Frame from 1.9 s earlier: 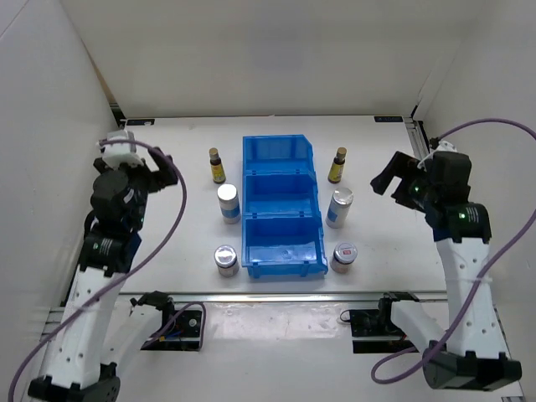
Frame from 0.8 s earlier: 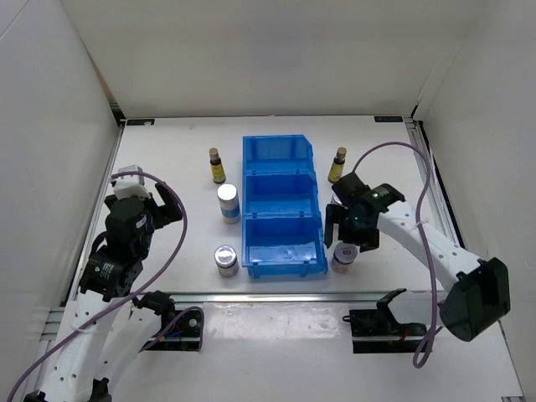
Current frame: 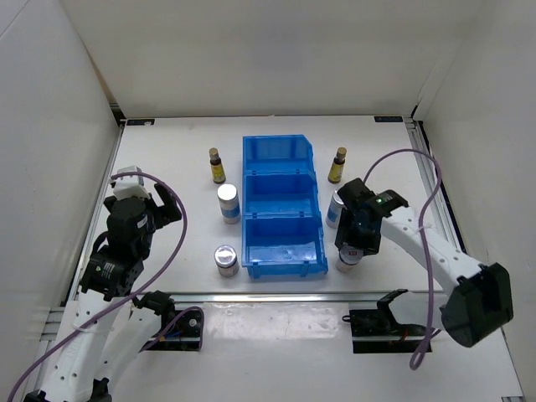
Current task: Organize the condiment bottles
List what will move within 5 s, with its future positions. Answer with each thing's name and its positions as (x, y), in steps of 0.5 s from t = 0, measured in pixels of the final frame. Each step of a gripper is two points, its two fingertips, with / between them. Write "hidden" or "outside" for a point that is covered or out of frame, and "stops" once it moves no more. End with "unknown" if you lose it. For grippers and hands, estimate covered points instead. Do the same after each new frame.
short silver-lidded jar: (349, 256) (302, 232) (302, 240) (300, 244) stops
short silver-lidded jar: (226, 260) (226, 260) (226, 260) (226, 260) (226, 260) (226, 260) (226, 260) (227, 262) (224, 261) (230, 219) (256, 228)
robot's left gripper: (141, 205)/(173, 197) (141, 205)/(173, 197) (141, 206)/(173, 198) (155, 206)/(185, 200) (200, 239)/(226, 232) (207, 255)/(234, 249) (215, 253)/(233, 248) (214, 252)/(238, 248) (217, 259)/(239, 257) (216, 216)/(239, 213) (250, 226)/(272, 227)
robot's right gripper: (341, 248)/(362, 253) (292, 225)/(315, 223) (292, 231)/(312, 232) (287, 235)/(316, 238) (287, 234)/(318, 235) (288, 233)/(319, 235) (288, 232)/(319, 235) (288, 233)/(319, 235) (288, 233)/(320, 235) (307, 236)/(338, 243) (311, 235)/(341, 244)

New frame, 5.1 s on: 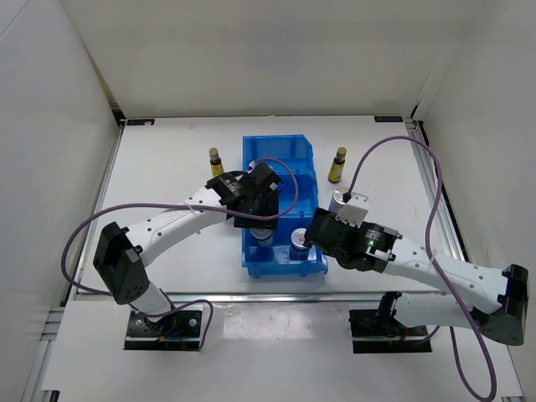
short silver-lidded jar: (262, 233) (264, 244) stops
white shaker with blue label: (339, 208) (339, 208) hidden (339, 208) (337, 205) (322, 183) (307, 184) (298, 191) stops
robot's left gripper: (252, 227)/(274, 228) (254, 237)/(275, 239) (255, 215)/(285, 218) (175, 209)/(207, 210) (174, 204)/(206, 205) (176, 205)/(207, 206) (177, 205)/(208, 207) (183, 207)/(213, 210) (207, 190)/(237, 193) (217, 189)/(245, 192) (220, 197)/(240, 199)
robot's right gripper: (310, 235)/(341, 244) (310, 234)/(341, 244) (308, 225)/(341, 232) (335, 188)/(366, 192) (330, 202)/(349, 203) (320, 179)/(341, 179) (296, 186)/(315, 185) (289, 186)/(318, 184) (318, 212)/(349, 219) (313, 215)/(343, 222) (315, 211)/(345, 221)

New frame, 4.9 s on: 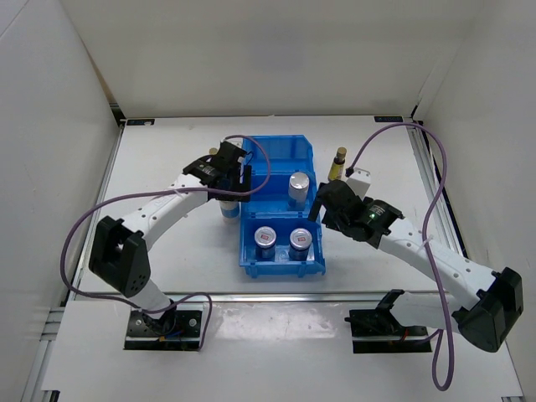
white shaker with blue label: (229, 203) (229, 180) (255, 184) (264, 190) (267, 194) stops
small yellow-label bottle: (337, 166) (337, 166) (337, 166) (337, 166) (337, 166) (337, 166) (337, 166) (337, 166) (337, 165) (332, 154) (311, 151)
robot's left gripper: (218, 195)/(243, 197) (212, 183)/(234, 184) (244, 166)/(265, 168) (251, 186)/(271, 189) (251, 183)/(278, 186) (161, 172)/(194, 168) (163, 194)/(193, 191) stops
robot's right gripper: (315, 211)/(345, 221) (315, 212)/(345, 221) (318, 212)/(347, 223) (319, 212)/(348, 223) (318, 213)/(347, 224) (336, 175)/(365, 183) (337, 156)/(354, 160) (334, 156)/(351, 159) (337, 155)/(346, 156) (337, 151)/(346, 152) (299, 131)/(308, 131)

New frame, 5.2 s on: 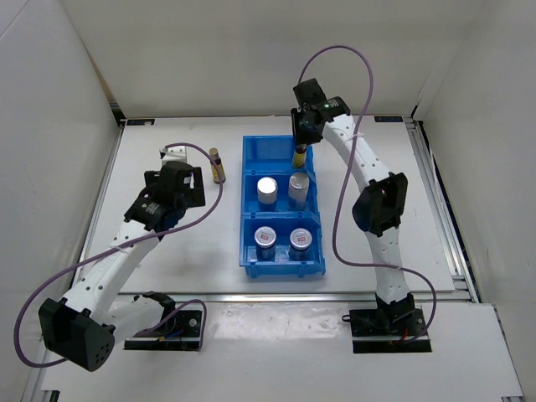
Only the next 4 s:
small yellow-label bottle: (217, 166) (217, 166) (217, 166) (216, 166) (224, 155) (259, 121) (261, 153) stops
robot's left gripper: (164, 195)/(195, 192) (164, 193)/(195, 191) (190, 158)/(218, 154) (206, 156)/(225, 153) (210, 151)/(220, 150) (252, 112)/(263, 113) (257, 147)/(266, 148) (243, 138)/(270, 140) (170, 199)/(201, 201)
robot's right gripper: (297, 144)/(305, 143) (289, 149)/(315, 147) (331, 151)/(364, 154) (334, 183)/(365, 185) (336, 188)/(368, 189) (338, 194)/(370, 196) (343, 206)/(375, 208) (345, 210)/(377, 213) (347, 206)/(379, 209)

